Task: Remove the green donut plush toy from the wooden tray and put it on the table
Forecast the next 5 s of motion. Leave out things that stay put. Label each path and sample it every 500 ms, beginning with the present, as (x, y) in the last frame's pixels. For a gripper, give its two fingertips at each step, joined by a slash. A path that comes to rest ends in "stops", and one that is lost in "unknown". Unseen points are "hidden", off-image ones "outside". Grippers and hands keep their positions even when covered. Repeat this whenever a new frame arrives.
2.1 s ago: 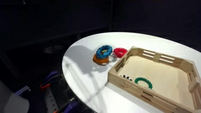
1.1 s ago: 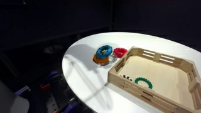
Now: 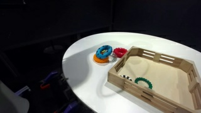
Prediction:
gripper: outside outside (138, 12)/(128, 11) (138, 12)/(128, 11) (140, 23)/(130, 19) (151, 50)/(140, 40) (150, 70)/(140, 57) (145, 78)/(137, 65) (145, 80)/(137, 67) (144, 79)/(136, 66) (143, 80)/(136, 67)

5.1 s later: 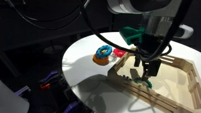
green ring toy: (144, 84) (144, 83) (144, 83) (144, 81) (145, 79) (142, 72) (137, 61) (127, 60) (117, 63) (112, 65) (110, 65)
black and white striped ring: (125, 81) (126, 81) (127, 82) (130, 85) (132, 87) stops
gripper: (143, 80)/(136, 67) (143, 82)/(137, 68) (142, 82)/(137, 71) (141, 77)/(140, 74) (142, 76)/(141, 74) (142, 70)/(141, 68) (136, 59)/(135, 57) (124, 51)/(123, 50) (115, 54)/(114, 52) (115, 57)/(112, 51) (122, 59)/(117, 50)

